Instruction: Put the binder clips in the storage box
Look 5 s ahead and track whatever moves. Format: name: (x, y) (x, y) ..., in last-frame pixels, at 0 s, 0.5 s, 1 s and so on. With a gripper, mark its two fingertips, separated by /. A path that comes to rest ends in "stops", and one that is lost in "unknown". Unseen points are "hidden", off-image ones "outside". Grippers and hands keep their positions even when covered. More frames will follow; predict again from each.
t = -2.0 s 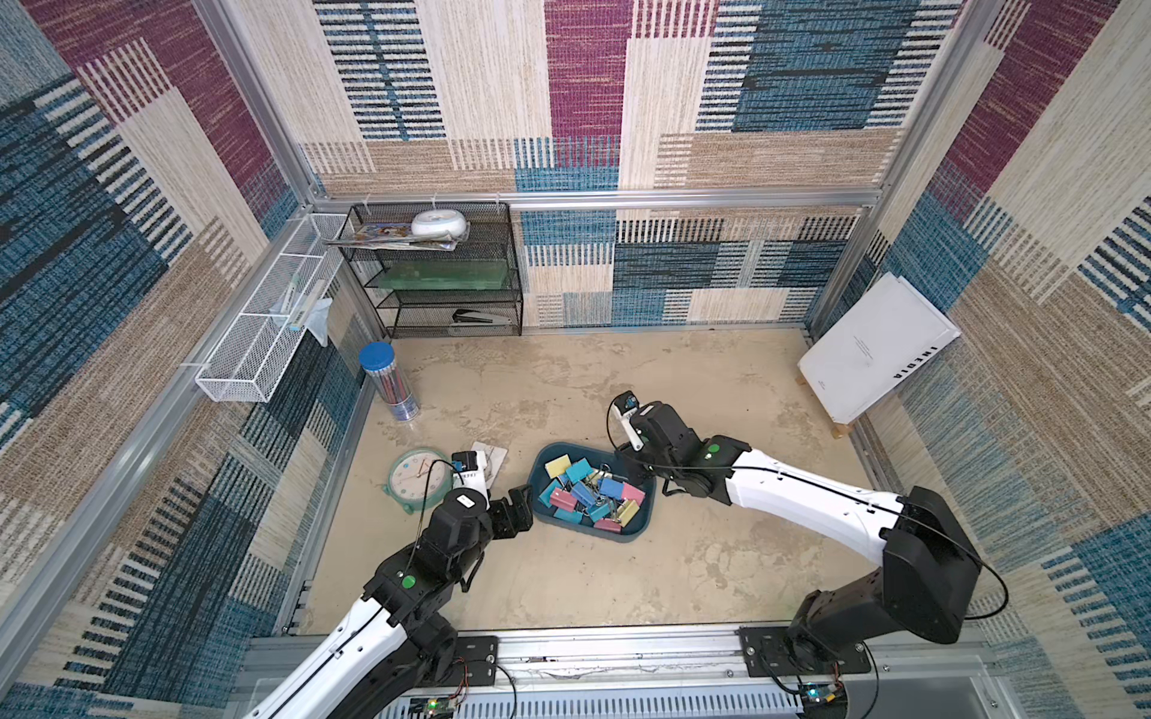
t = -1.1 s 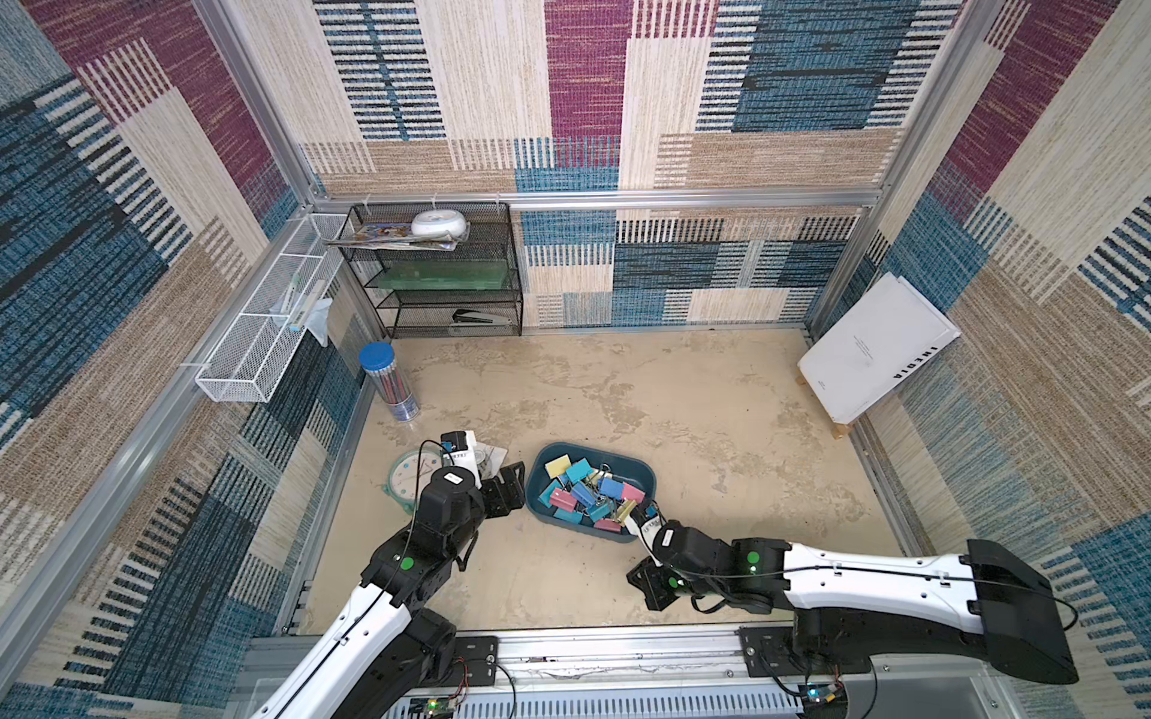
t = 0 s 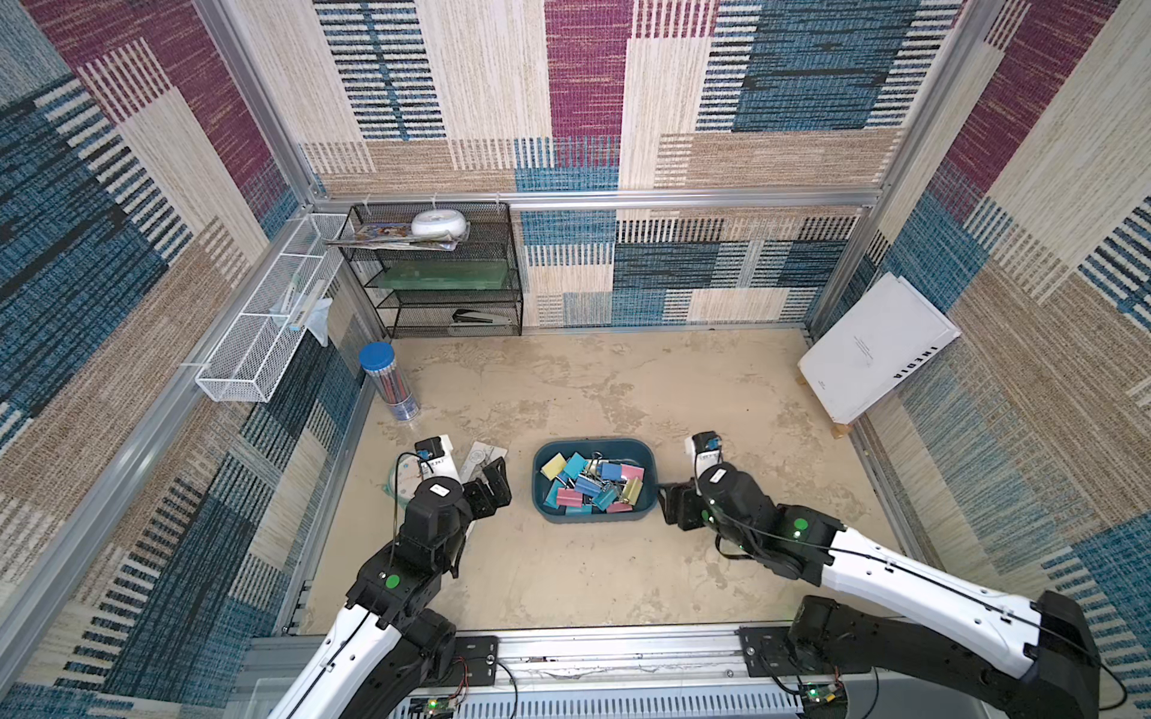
robot's left gripper: (455, 473)/(502, 461) (387, 470)/(436, 448) (422, 444)/(468, 435) stops
robot's right gripper: (656, 489)/(690, 483) (748, 415)/(798, 424) (764, 393)/(814, 400) (756, 431)/(803, 437) (760, 420)/(807, 427) stops

